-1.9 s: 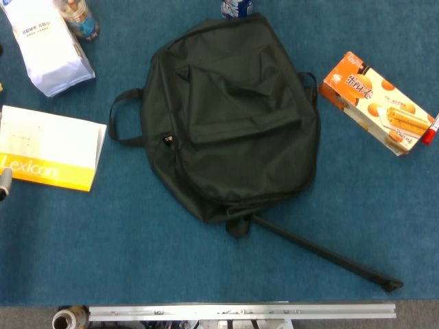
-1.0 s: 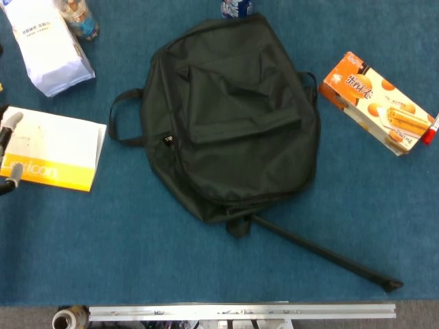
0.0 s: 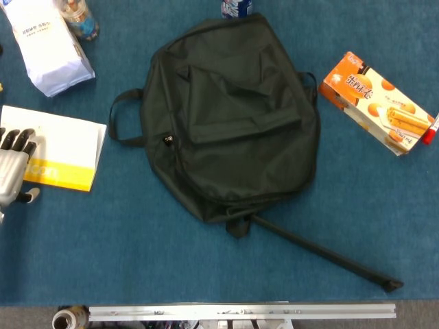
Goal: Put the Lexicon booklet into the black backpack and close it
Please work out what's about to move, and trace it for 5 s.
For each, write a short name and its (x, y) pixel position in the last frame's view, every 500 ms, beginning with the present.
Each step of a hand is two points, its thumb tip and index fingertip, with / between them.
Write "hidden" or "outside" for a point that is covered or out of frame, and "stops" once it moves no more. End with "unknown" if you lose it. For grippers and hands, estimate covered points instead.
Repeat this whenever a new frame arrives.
white and yellow Lexicon booklet: (48, 149) (49, 148) (50, 147) (53, 144) (56, 130) (57, 111) (57, 103) (55, 102) (54, 101) (39, 97) (39, 108)
left robot hand: (38, 189)/(35, 138) (39, 186)/(37, 135) (41, 183)/(42, 131) (45, 177)/(48, 130) (49, 159)/(50, 123) (48, 134)/(47, 111) (45, 125)/(44, 109) (41, 124)/(39, 118) (39, 120)/(35, 118) (17, 115)/(13, 112) (15, 132)/(12, 128)

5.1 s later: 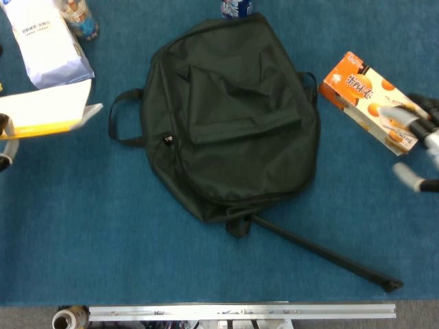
white and yellow Lexicon booklet: (40, 112) (68, 133) (82, 140) (77, 139) (74, 137) (73, 132) (76, 136) (93, 135) (113, 139) (136, 152) (162, 153)
black backpack: (230, 121) (230, 121) (230, 121) (230, 120) (231, 120) (236, 126) (229, 124) (202, 119) (194, 118) (191, 118) (187, 119)
left robot hand: (15, 137)/(12, 133) (40, 157)/(37, 151) (54, 164)/(51, 158) (51, 163)/(49, 158) (48, 161)/(45, 156) (46, 158)/(43, 153) (47, 162)/(45, 157) (63, 161)/(61, 155) (82, 165)/(80, 159) (105, 175)/(104, 169) (129, 174)/(129, 168)
right robot hand: (396, 166)/(379, 110) (320, 202)/(289, 149) (276, 205)/(245, 162) (271, 175)/(245, 145) (262, 144)/(247, 132) (247, 118)/(238, 101) (231, 88)/(225, 69) (209, 68)/(203, 46) (194, 66)/(190, 43) (189, 61)/(185, 39) (182, 63)/(178, 41)

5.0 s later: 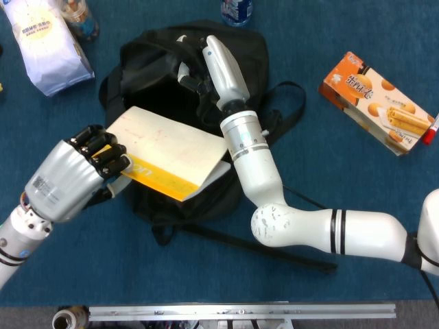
white and yellow Lexicon booklet: (162, 153) (177, 152) (189, 153) (173, 133) (165, 132) (172, 131) (182, 137) (185, 135) (179, 137) (180, 147) (181, 148)
black backpack: (187, 119) (184, 119) (184, 120) (182, 119) (185, 116) (183, 119) (180, 123) (180, 124) (178, 121) (179, 122) (181, 124)
left robot hand: (129, 174)/(129, 168) (146, 172)/(147, 166) (158, 171)/(160, 164) (137, 148)/(137, 141) (126, 145)/(126, 138) (139, 149)/(137, 142) (153, 155)/(153, 147) (158, 153)/(157, 146) (147, 155)/(147, 134) (126, 166)/(128, 107) (90, 169)/(87, 106)
right robot hand: (182, 63)/(178, 41) (187, 61)/(182, 39) (188, 60)/(183, 38) (190, 64)/(186, 42) (191, 64)/(188, 43) (188, 65)/(186, 44) (186, 67)/(184, 46) (186, 68)/(184, 47) (187, 67)/(185, 47) (192, 67)/(190, 47) (201, 68)/(198, 48)

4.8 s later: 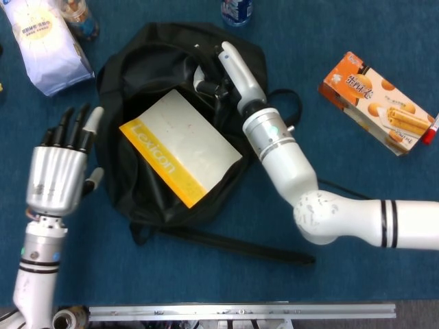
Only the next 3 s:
white and yellow Lexicon booklet: (180, 147) (182, 149) (200, 157) (213, 163) hidden hidden hidden
black backpack: (180, 123) (182, 125) (194, 130) (205, 135) stops
left robot hand: (101, 169)/(100, 108) (75, 168)/(67, 104) (61, 163)/(50, 97) (50, 158)/(34, 91) (46, 158)/(29, 90) (39, 154)/(19, 85) (32, 164)/(12, 97)
right robot hand: (199, 66)/(196, 46) (205, 71)/(202, 52) (215, 92)/(209, 74) (221, 126)/(209, 98) (217, 194)/(187, 122) (299, 121)/(281, 90) outside

